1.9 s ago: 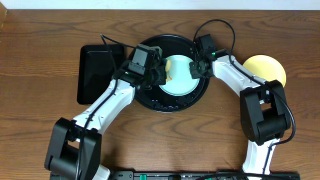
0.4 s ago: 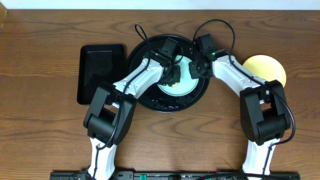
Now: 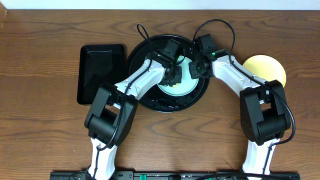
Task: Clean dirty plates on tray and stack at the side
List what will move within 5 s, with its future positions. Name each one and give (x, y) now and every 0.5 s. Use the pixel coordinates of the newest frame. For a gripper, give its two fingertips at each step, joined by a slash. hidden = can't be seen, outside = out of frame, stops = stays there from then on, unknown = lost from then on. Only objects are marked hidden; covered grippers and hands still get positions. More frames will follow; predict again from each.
pale green plate: (178, 75) (178, 75) (178, 75) (178, 75) (178, 75) (178, 75) (178, 75) (178, 75) (177, 75) (177, 75) (175, 58)
green and yellow sponge: (174, 79) (174, 80) (174, 80) (172, 78) (172, 76) (172, 75) (172, 74) (170, 71) (169, 66) (160, 19) (138, 45)
robot's left gripper: (172, 80)/(173, 80) (172, 81)/(173, 81) (171, 80)/(172, 80) (170, 78)/(171, 78) (169, 75)/(170, 75) (167, 73)/(168, 73) (167, 72)/(168, 72) (166, 67)/(167, 67) (167, 59)/(168, 59) (151, 26)/(152, 26) (98, 68)/(99, 67)
robot's right gripper: (197, 72)/(197, 72) (197, 72)/(197, 72) (197, 72)/(197, 72) (197, 72)/(197, 72) (197, 72)/(197, 72) (197, 72)/(197, 72) (197, 72)/(197, 72) (197, 72)/(197, 72) (197, 71)/(197, 71) (197, 72)/(197, 72) (197, 61)/(197, 61)

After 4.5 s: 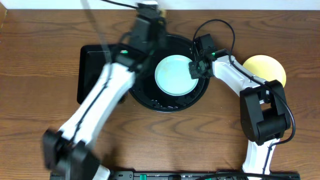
pale green plate: (177, 75) (175, 58) (173, 40) (173, 38) (176, 57) (176, 73) (171, 79) (168, 82) stops
green and yellow sponge: (160, 19) (138, 45) (115, 71) (110, 85) (131, 81) (150, 78) (162, 76) (169, 73) (161, 73) stops
robot's left gripper: (151, 26)/(152, 26) (98, 68)/(99, 67) (98, 86)/(100, 86) (100, 86)/(101, 85) (118, 82)/(119, 82) (148, 86)/(149, 86) (164, 86)/(165, 86) (169, 77)/(170, 77) (162, 76)/(163, 76) stops
robot's right gripper: (197, 72)/(197, 72) (197, 61)/(197, 61) (185, 32)/(185, 32) (188, 33)/(188, 33) (193, 50)/(193, 50) (193, 66)/(193, 66) (188, 71)/(188, 71) stops

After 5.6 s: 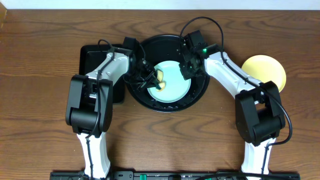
pale green plate: (169, 82) (178, 72) (187, 62) (211, 60) (255, 68) (267, 74) (263, 75) stops
green and yellow sponge: (158, 80) hidden hidden hidden (102, 82) (101, 82) (102, 82) (104, 83) (106, 85) stops
robot's left gripper: (159, 85)/(160, 84) (148, 67)/(149, 66) (111, 86)/(112, 85) (108, 78)/(110, 78) (100, 82)/(102, 82) (97, 82)/(98, 82) (97, 82)/(98, 82) (100, 83)/(109, 83) (94, 83)/(108, 80) (97, 81)/(115, 78) (97, 81)/(115, 78)
robot's right gripper: (187, 72)/(187, 72) (187, 72)/(187, 72) (193, 61)/(193, 61) (223, 53)/(223, 53) (291, 73)/(291, 73) (286, 75)/(296, 85) (255, 71)/(268, 78) (227, 75)/(243, 79) (221, 77)/(238, 79) (209, 79)/(225, 77) (212, 62)/(237, 57)

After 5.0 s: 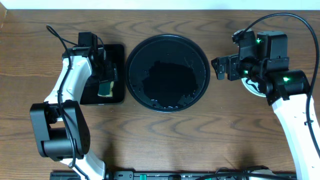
robot's left gripper: (97, 81)/(115, 78) (97, 81)/(116, 78) (97, 81)/(116, 78) (97, 81)/(116, 78) (97, 81)/(116, 78) (97, 81)/(116, 78) (97, 81)/(116, 78) (97, 81)/(116, 78) (94, 75)/(113, 71) (62, 72)/(90, 68) (69, 123)/(96, 121)
robot's right gripper: (212, 62)/(237, 57) (213, 66)/(238, 61) (252, 81)/(292, 74) (243, 97)/(278, 93) (231, 103)/(260, 98) (236, 102)/(265, 101) (240, 101)/(268, 103) stops

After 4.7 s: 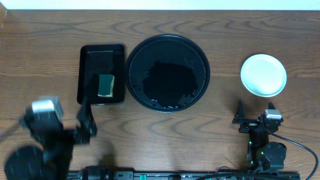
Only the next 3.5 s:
robot's left gripper: (57, 104)/(87, 100) (68, 110)/(96, 108) (76, 93)/(102, 95) (89, 99)/(111, 98) (91, 102)/(113, 102) stops

